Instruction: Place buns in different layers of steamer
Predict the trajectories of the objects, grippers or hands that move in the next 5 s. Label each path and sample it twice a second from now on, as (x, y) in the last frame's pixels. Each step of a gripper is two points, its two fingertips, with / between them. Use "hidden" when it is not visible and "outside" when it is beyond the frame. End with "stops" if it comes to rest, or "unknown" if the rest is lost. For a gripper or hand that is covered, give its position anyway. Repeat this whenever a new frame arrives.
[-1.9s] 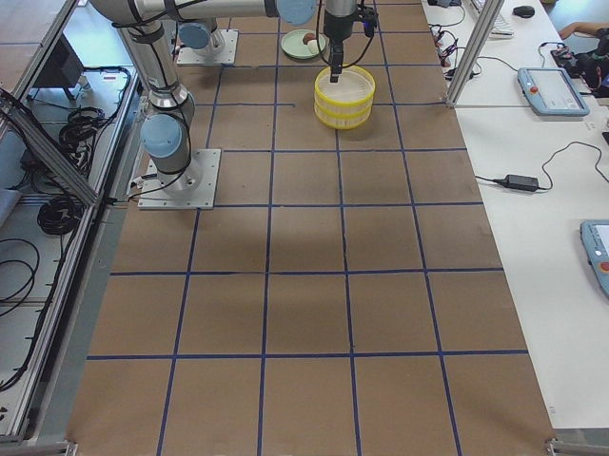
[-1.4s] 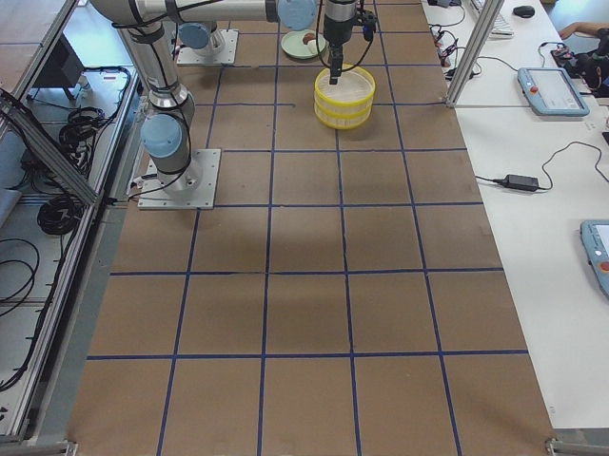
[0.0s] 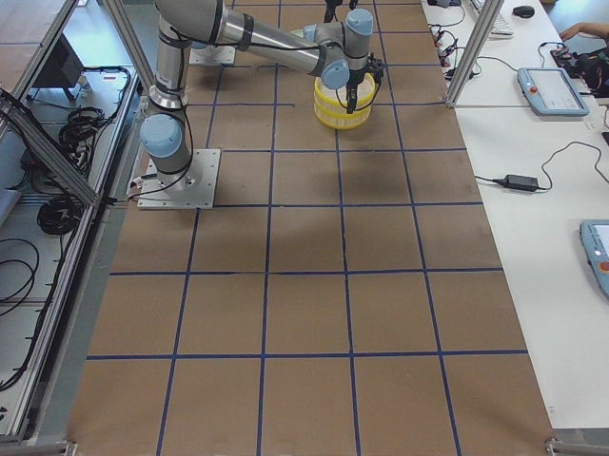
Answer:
yellow steamer layer: (344, 91) (343, 90) (345, 102) (349, 137) (346, 158) (346, 159) (347, 146) (349, 134) (349, 118) (344, 94) (343, 86)
white bun: hidden hidden hidden (318, 42) (331, 30) (342, 38) hidden hidden hidden hidden hidden
left gripper: (324, 32)/(327, 28) (320, 39)/(323, 34) (315, 45)/(319, 40) (315, 43)/(319, 38) (328, 30)/(330, 25) (338, 41)/(339, 36) (337, 46)/(338, 41) (336, 51)/(337, 46) (333, 50)/(334, 45) (324, 32)/(326, 27) (318, 30)/(321, 25)
right gripper: (349, 114)/(351, 108) (346, 110)/(347, 106) (347, 122)/(348, 119) (355, 160)/(357, 156) (354, 181)/(356, 178) (353, 181)/(355, 178) (352, 168)/(354, 165) (352, 156)/(353, 152) (349, 139)/(350, 135) (339, 112)/(340, 109) (336, 103)/(337, 100)

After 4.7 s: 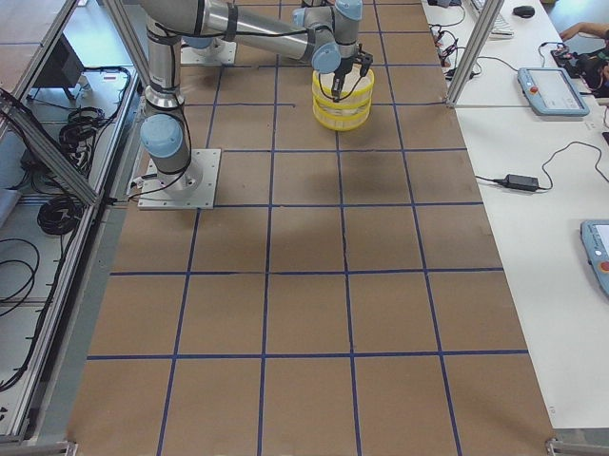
left gripper: (321, 26)/(323, 21) (317, 32)/(320, 27) (313, 39)/(316, 34) (316, 38)/(319, 33) (325, 30)/(327, 26) (334, 32)/(335, 27) (340, 37)/(342, 32) (346, 46)/(347, 41) (351, 54)/(352, 49) (354, 59)/(355, 53) outside
right gripper: (336, 102)/(337, 99) (336, 104)/(337, 101) (336, 107)/(337, 103) (339, 109)/(340, 104) (344, 109)/(345, 104) (334, 85)/(335, 80) (327, 72)/(329, 66) stops

